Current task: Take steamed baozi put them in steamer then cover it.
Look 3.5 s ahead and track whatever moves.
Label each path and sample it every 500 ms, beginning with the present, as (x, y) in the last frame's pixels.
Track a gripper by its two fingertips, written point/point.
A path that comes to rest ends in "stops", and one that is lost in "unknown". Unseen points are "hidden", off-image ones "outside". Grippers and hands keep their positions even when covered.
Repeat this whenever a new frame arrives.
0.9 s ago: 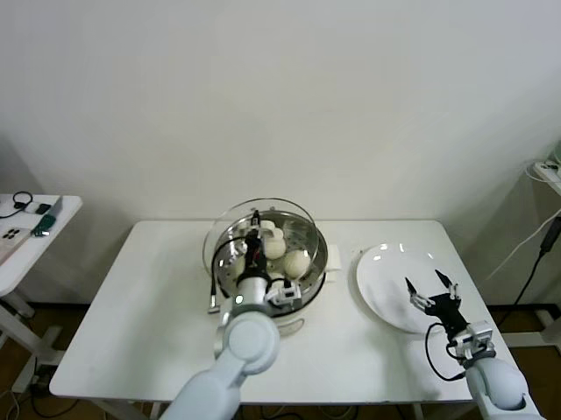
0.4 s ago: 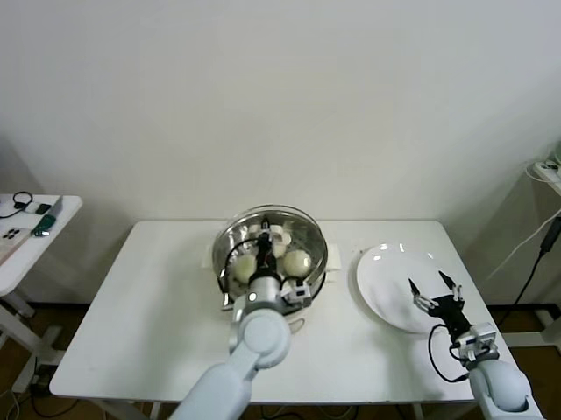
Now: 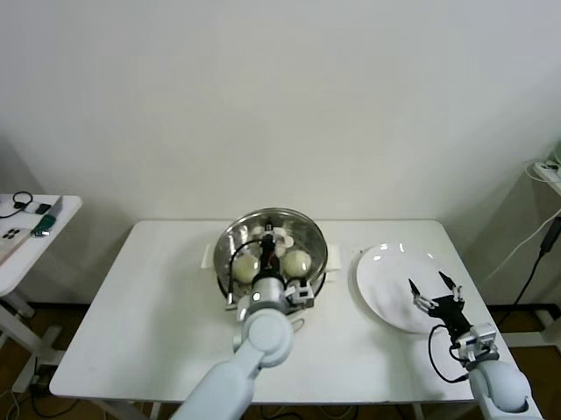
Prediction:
robot's left gripper: (266, 221)/(266, 223) (268, 223)/(268, 225) (268, 224)/(268, 227) (266, 220)/(267, 227) (267, 215)/(271, 237) (254, 219)/(262, 245) (206, 225)/(226, 250) (160, 247)/(197, 261)

